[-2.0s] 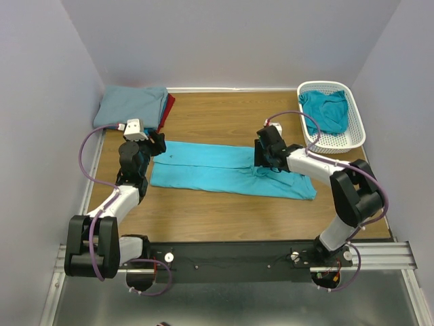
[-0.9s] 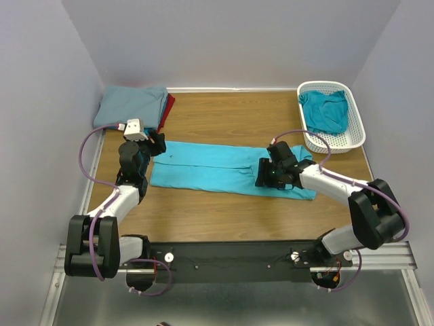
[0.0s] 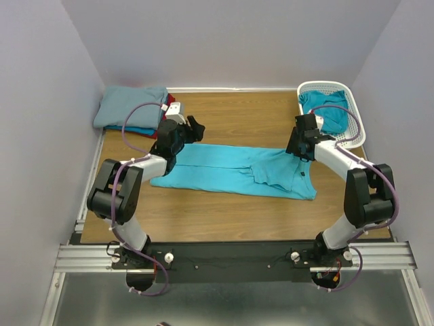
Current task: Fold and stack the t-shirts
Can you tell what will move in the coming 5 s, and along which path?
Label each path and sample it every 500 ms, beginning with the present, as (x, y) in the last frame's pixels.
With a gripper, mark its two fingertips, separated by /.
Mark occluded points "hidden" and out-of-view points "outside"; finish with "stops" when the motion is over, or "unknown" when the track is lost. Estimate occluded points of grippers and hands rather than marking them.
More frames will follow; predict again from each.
robot's left gripper: (191, 127)/(204, 126) (185, 141)/(197, 137) (187, 146)/(198, 142) (191, 146)/(203, 142) (190, 146)/(203, 143) (197, 144)/(210, 142) (194, 159)/(208, 157) (201, 179)/(214, 177) (206, 188)/(220, 186) (198, 199)/(213, 196) (204, 201)/(218, 199)
robot's right gripper: (291, 151)/(306, 155) (296, 152)/(307, 156) (297, 154)/(305, 156) (302, 155)/(303, 156) (299, 155)/(311, 160) (276, 153)/(292, 157) (266, 154)/(282, 158) (257, 133)/(272, 136) (255, 129)/(271, 130) (260, 143)/(276, 145) (256, 143)/(272, 145)

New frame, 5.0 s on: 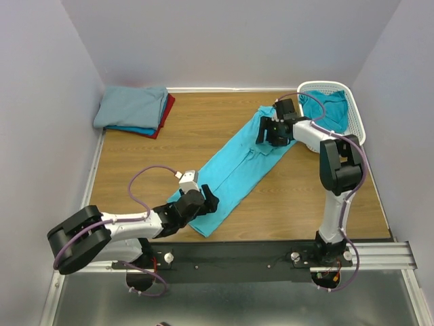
turquoise t-shirt: (237, 170) (243, 170) (245, 167) stops
robot's left gripper: (204, 201)/(218, 199) (228, 215)/(241, 215) (242, 218)/(255, 219) (241, 205)/(256, 208) (213, 209)/(230, 209) (202, 210)/(218, 209) (200, 213)/(217, 212) (200, 214)/(216, 214) (201, 216)/(215, 217) (208, 218)/(214, 218) (209, 220)/(214, 221)
robot's right gripper: (256, 143)/(272, 145) (247, 129)/(262, 131) (244, 123)/(258, 126) (246, 124)/(264, 125) (262, 178)/(280, 180) (264, 208)/(279, 211) (262, 227)/(273, 230) (265, 230)/(273, 232) (267, 230)/(268, 230) stops

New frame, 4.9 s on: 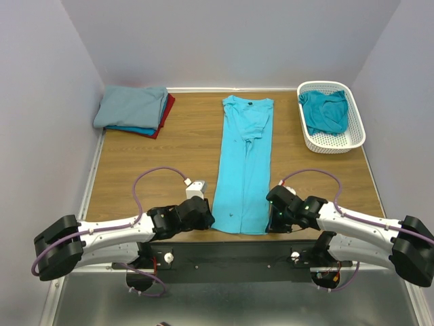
turquoise t-shirt: (245, 166) (245, 166) (245, 166) (245, 164) (245, 157) (246, 149) (246, 144) (247, 141) (247, 138) stops
robot's left gripper: (209, 219)/(214, 219) (209, 223)/(214, 223) (212, 226)/(214, 226) (221, 217)/(221, 217) (226, 202)/(226, 202) (227, 184)/(227, 184) (226, 163)/(226, 163) (227, 151)/(227, 151) (230, 144)/(230, 144) (229, 139)/(229, 139) (218, 133)/(231, 134)
robot's right gripper: (267, 230)/(268, 230) (267, 230)/(268, 230) (267, 230)/(267, 230) (266, 224)/(266, 224) (265, 204)/(265, 204) (268, 181)/(268, 181) (270, 160)/(270, 160) (272, 153)/(272, 153) (273, 145)/(273, 145) (272, 140)/(272, 140) (262, 131)/(280, 133)

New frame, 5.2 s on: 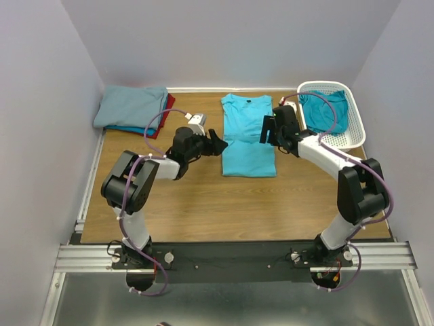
turquoise t-shirt: (248, 136) (248, 136) (248, 136) (248, 136) (248, 136) (248, 136) (248, 138) (246, 143) (245, 149) (248, 153) (247, 153)
robot's left gripper: (215, 142)/(228, 144) (221, 162)/(232, 164) (220, 166)/(232, 167) (220, 169)/(230, 170) (221, 170)/(228, 171) (228, 171)/(228, 171) (225, 172)/(225, 172) (224, 175)/(224, 175) (224, 174)/(224, 174) (229, 167)/(229, 167) (224, 156)/(224, 156)
robot's right gripper: (263, 137)/(281, 140) (267, 167)/(281, 170) (270, 172)/(279, 174) (273, 174)/(275, 174) (273, 174)/(274, 174) (274, 174)/(274, 174) (275, 176)/(275, 176) (277, 173)/(277, 173) (284, 168)/(284, 168) (286, 145)/(286, 145) (278, 133)/(278, 133)

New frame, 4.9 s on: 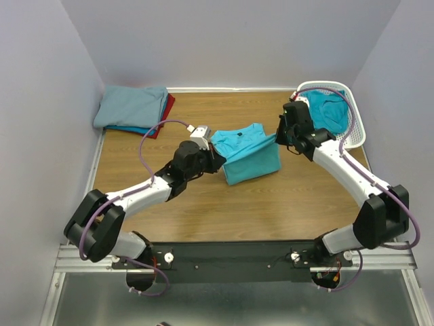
robot's left gripper: (225, 159)/(225, 159) (221, 145)/(221, 145) (219, 142)/(219, 142) (205, 133)/(220, 133) (201, 146)/(216, 148) (207, 152)/(219, 154) (209, 143)/(222, 143) (211, 149)/(224, 146) (219, 149)/(232, 146) (230, 151)/(243, 147) (230, 150)/(244, 145)
robot's right gripper: (279, 136)/(279, 136) (271, 123)/(271, 123) (266, 122)/(266, 122) (259, 116)/(278, 118) (256, 129)/(274, 130) (244, 144)/(260, 145) (243, 146)/(258, 146) (243, 146)/(258, 147) (243, 146)/(258, 147) (242, 150)/(257, 152) (242, 150)/(257, 152)

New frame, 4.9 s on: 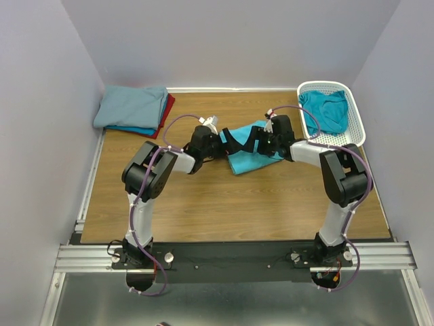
turquoise t-shirt: (252, 147) (255, 153) (255, 153) (255, 153) (226, 141) (199, 126) (171, 109) (162, 106) (151, 97) (144, 99) (137, 104)
robot's left gripper: (230, 150)/(244, 146) (231, 149)/(245, 144) (238, 150)/(249, 148) (245, 152)/(245, 152) (213, 136)/(213, 136) (187, 115)/(187, 115) (164, 97)/(164, 97) (152, 93)/(152, 93) (141, 85)/(141, 85) (132, 83)/(132, 83) (107, 82)/(130, 87)
robot's right gripper: (242, 149)/(256, 151) (245, 156)/(259, 158) (244, 158)/(258, 159) (244, 158)/(258, 159) (247, 152)/(262, 152) (248, 156)/(264, 156) (249, 158)/(264, 158) (248, 162)/(263, 162) stops

